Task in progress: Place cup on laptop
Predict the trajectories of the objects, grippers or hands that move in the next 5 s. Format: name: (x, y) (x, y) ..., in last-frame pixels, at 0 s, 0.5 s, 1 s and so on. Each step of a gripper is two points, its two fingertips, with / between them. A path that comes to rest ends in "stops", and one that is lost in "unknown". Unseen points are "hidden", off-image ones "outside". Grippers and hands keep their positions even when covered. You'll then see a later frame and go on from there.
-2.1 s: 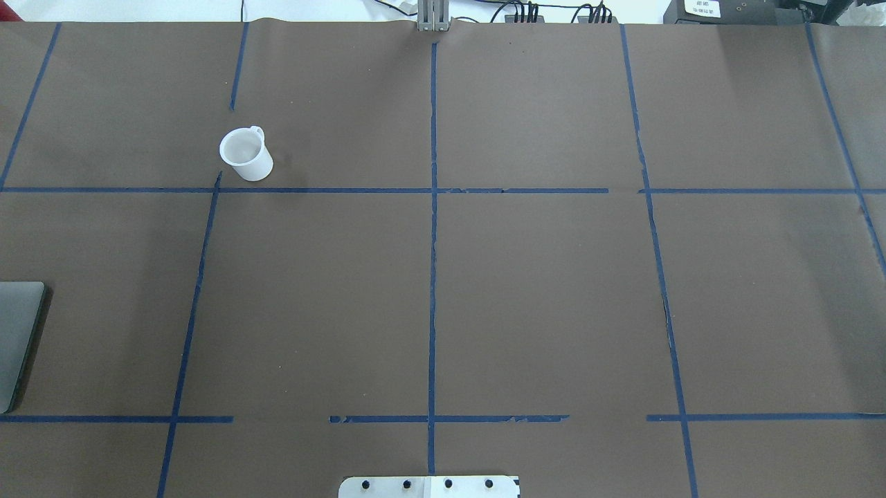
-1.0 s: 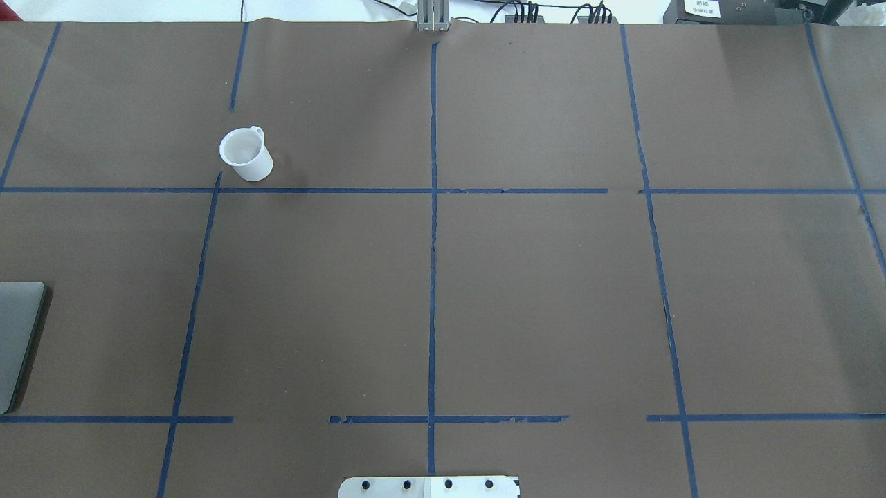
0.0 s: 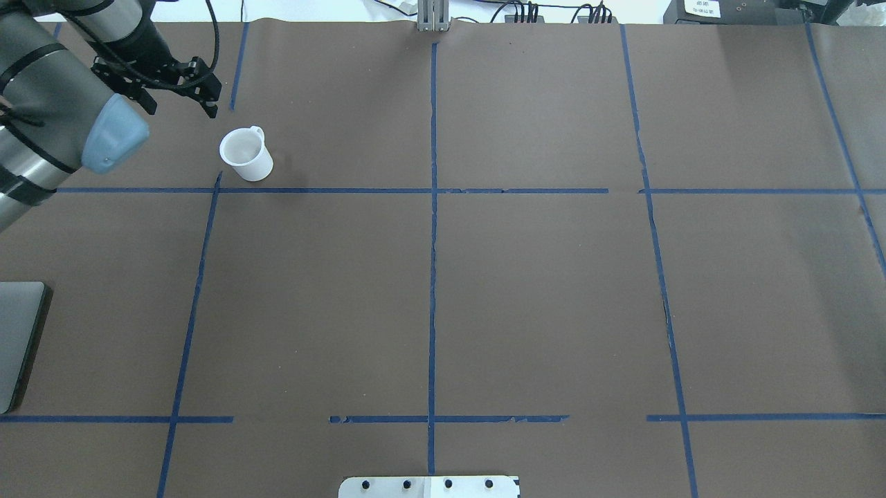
white cup: (246, 152) (246, 152) (246, 152) (246, 152) (246, 152) (247, 152) (250, 151) (183, 129) (96, 185) (8, 251) hidden
robot's left gripper: (157, 111)/(211, 114) (203, 90)/(252, 92) (228, 111)/(274, 112) (237, 127)/(281, 129) (240, 134)/(282, 137) (252, 139)/(274, 140) (252, 122)/(259, 122) (197, 105)/(206, 105) (103, 156)/(113, 155) outside/(4, 236) outside

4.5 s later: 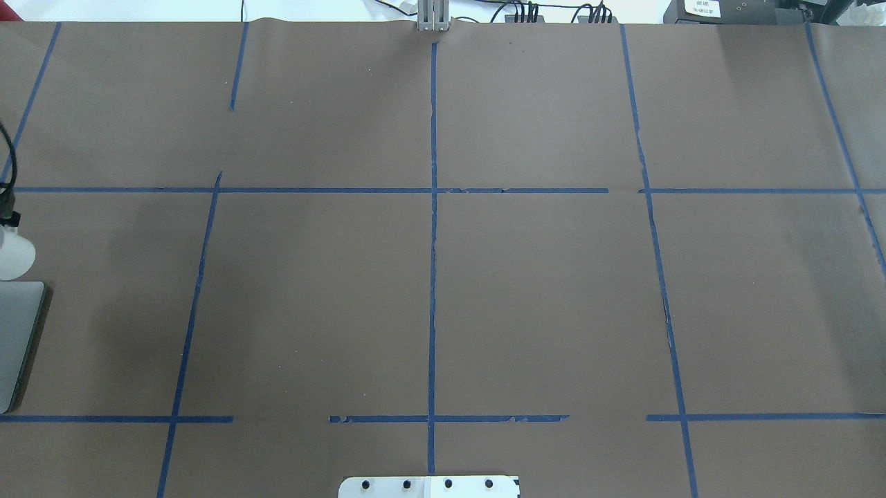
robot's left gripper: outside/(1, 238) outside outside outside outside outside outside outside outside stops

